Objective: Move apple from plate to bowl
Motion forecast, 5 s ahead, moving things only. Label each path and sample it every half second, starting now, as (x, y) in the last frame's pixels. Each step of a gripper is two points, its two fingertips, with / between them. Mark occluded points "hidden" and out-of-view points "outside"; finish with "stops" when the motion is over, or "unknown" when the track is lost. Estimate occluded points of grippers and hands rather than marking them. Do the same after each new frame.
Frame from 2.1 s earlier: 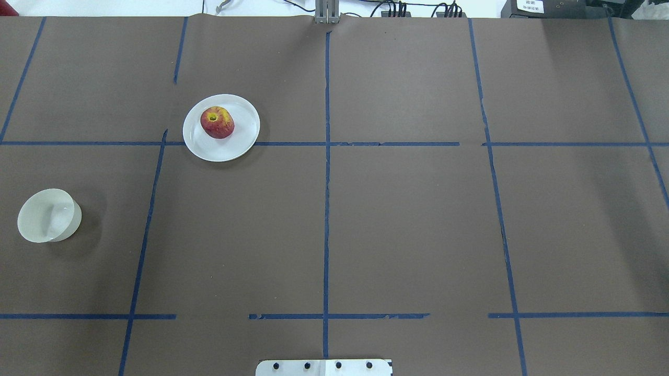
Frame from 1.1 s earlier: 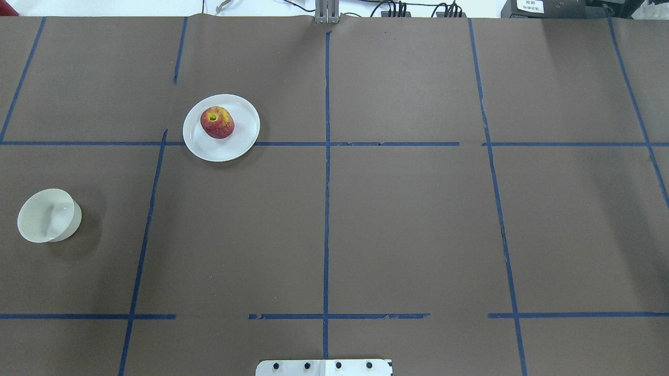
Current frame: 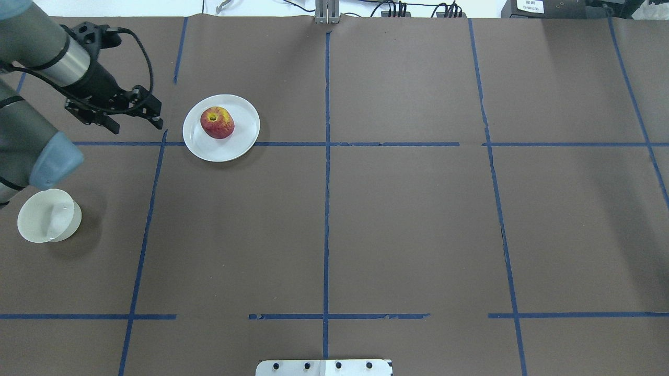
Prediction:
red-yellow apple: (217, 122) (217, 122) (217, 122) (217, 122) (217, 122) (217, 119) (186, 118) (113, 147) (26, 203) (36, 203) (43, 210)
robot's left gripper: (122, 131)/(161, 127) (176, 133)/(214, 129) (192, 126)/(228, 119) (198, 123)/(233, 115) (204, 132)/(238, 125) (210, 133)/(236, 128) (190, 114)/(217, 107) (100, 157)/(131, 155) (22, 210)/(52, 211) (32, 210)/(60, 210) (39, 213)/(66, 213)

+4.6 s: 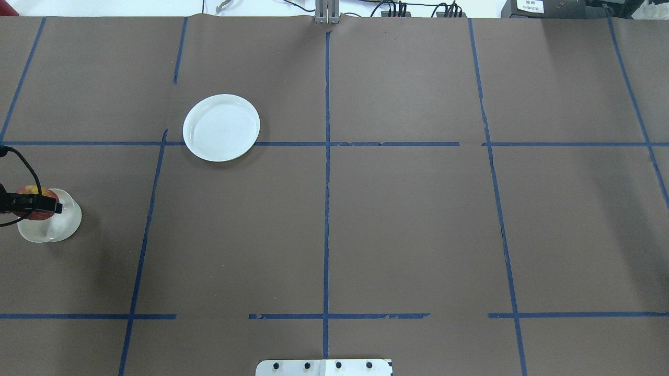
red-yellow apple: (38, 203) (44, 211) (49, 219) stops
robot's left gripper: (34, 209)/(61, 209) (40, 213)/(67, 213) (37, 214)/(69, 215) (11, 214)/(44, 214) outside outside outside outside outside outside outside

